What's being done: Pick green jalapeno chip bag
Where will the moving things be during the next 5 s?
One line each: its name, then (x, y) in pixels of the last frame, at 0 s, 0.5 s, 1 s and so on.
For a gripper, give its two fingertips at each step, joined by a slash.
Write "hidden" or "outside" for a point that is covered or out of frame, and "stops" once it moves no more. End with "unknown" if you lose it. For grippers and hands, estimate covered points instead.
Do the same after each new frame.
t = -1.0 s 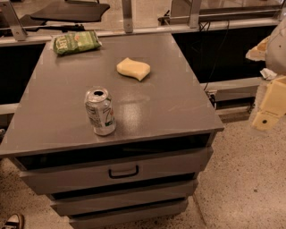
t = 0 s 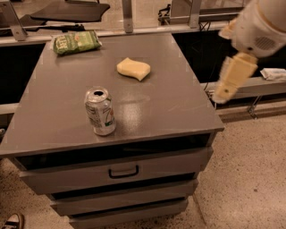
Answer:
robot gripper with yellow fingers: (218, 101)/(215, 92) (181, 72)/(180, 66) (164, 60)/(163, 55) (151, 54)/(150, 49) (135, 50)/(135, 45) (106, 44)/(107, 41) (88, 39)/(89, 36) (77, 43)/(79, 40) (71, 47)/(74, 42) (70, 49)/(72, 44) (68, 51)/(71, 46)

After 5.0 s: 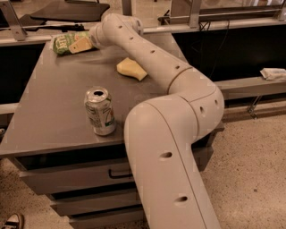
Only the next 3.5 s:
green jalapeno chip bag: (76, 43) (76, 43) (76, 43) (76, 43) (75, 42) (77, 41) (82, 37) (87, 33)
robot gripper with yellow fingers: (68, 51)/(71, 46) (68, 53)/(71, 48) (72, 54)/(74, 50) (78, 53)/(79, 48) (85, 46)/(87, 42) (92, 39)/(93, 36) (96, 29)/(97, 27) (100, 20)/(102, 17)

